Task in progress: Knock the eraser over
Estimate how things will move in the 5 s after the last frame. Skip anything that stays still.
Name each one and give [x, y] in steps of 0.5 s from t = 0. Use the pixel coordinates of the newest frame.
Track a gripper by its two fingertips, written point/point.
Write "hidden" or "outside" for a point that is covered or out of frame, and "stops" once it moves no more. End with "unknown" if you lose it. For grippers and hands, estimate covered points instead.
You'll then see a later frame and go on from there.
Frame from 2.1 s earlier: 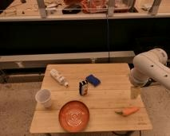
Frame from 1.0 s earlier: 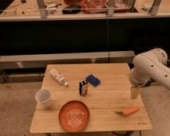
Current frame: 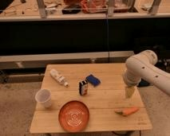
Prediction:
robot's right gripper: [126, 99]/[120, 80] [121, 98]/[115, 80] [115, 98]/[109, 81] [111, 98]/[104, 81] [109, 98]/[102, 82] [106, 98]/[99, 81] [105, 97]/[98, 81] [104, 97]/[96, 81] [102, 97]/[95, 81] [101, 96]/[94, 82] [97, 91]/[95, 87]

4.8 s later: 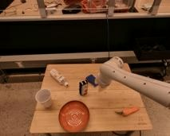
robot's right gripper: [99, 94]/[95, 85] [95, 88]/[94, 87] [93, 85]/[92, 84] [91, 85]/[90, 83] [90, 84]/[89, 83] [89, 85]/[88, 83] [88, 85]/[87, 84] [87, 85]/[86, 84] [86, 86]/[86, 84] [86, 86]/[85, 85] [86, 87]/[85, 86]

